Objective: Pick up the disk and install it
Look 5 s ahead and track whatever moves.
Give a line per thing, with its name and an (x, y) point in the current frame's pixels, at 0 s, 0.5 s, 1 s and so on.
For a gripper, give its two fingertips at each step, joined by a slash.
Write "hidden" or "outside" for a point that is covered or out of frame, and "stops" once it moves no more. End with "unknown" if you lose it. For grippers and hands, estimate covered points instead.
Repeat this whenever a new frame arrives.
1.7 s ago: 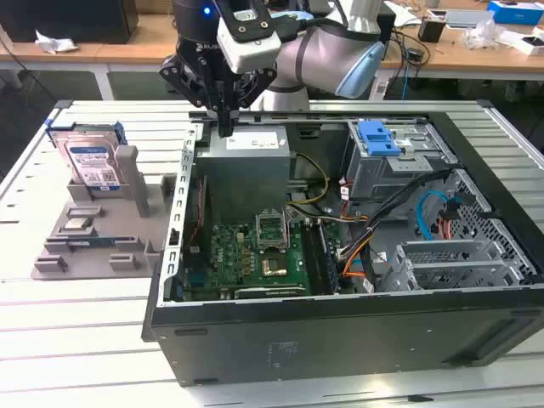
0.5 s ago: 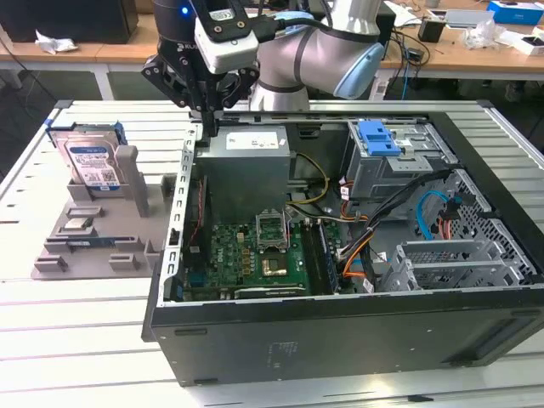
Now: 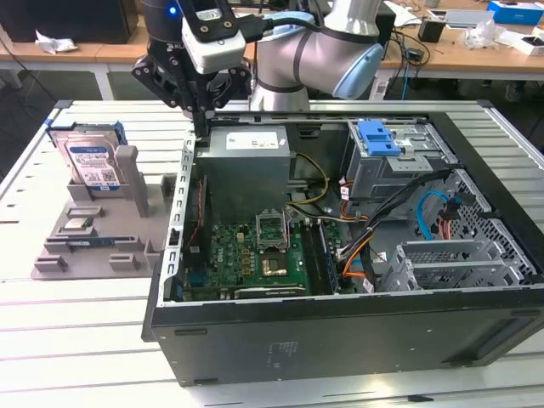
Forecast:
gripper: (210, 134)/(209, 134) (202, 134)/(202, 134) (198, 134)/(198, 134) (193, 134)/(193, 134) (190, 134)/(190, 134) (182, 134)/(182, 134) (174, 135)/(174, 134) (165, 135)/(165, 135) (158, 135)/(157, 135) (151, 135)/(151, 135) (144, 135)/(144, 135)

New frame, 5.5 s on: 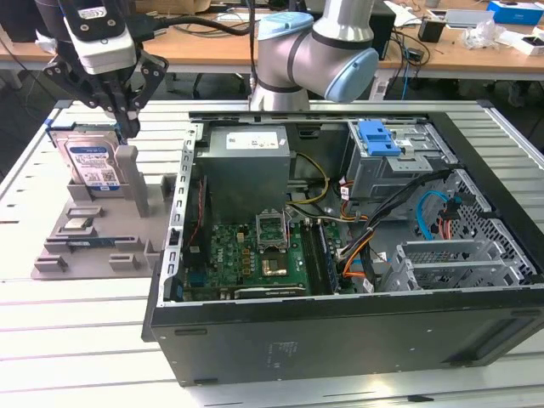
gripper: (137, 135)/(136, 135) (130, 135)/(130, 135) (125, 135)/(125, 135) (121, 135)/(120, 135) (116, 135)/(115, 135) (112, 135)/(111, 135) (105, 135)/(104, 135) (98, 135)/(97, 135) (93, 135)/(93, 135) (87, 135)/(87, 135) (82, 135)/(81, 135)

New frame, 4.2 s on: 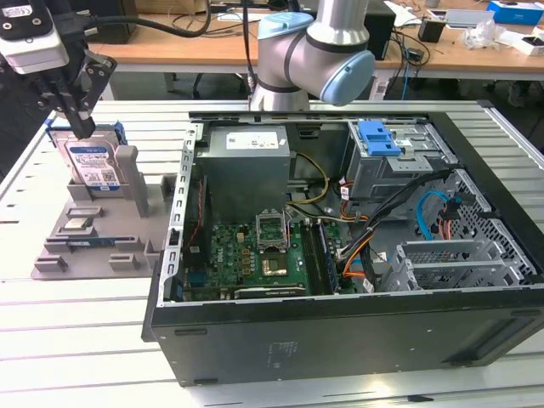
gripper: (91, 135)/(91, 135) (85, 135)/(85, 135) (80, 136)/(79, 136) (74, 136)/(74, 136) (67, 136)/(67, 136) (60, 136)/(60, 136) (49, 136)/(49, 136) (45, 132)/(44, 132) (41, 131)/(40, 131) (43, 134)/(42, 134) (42, 136)/(42, 136)

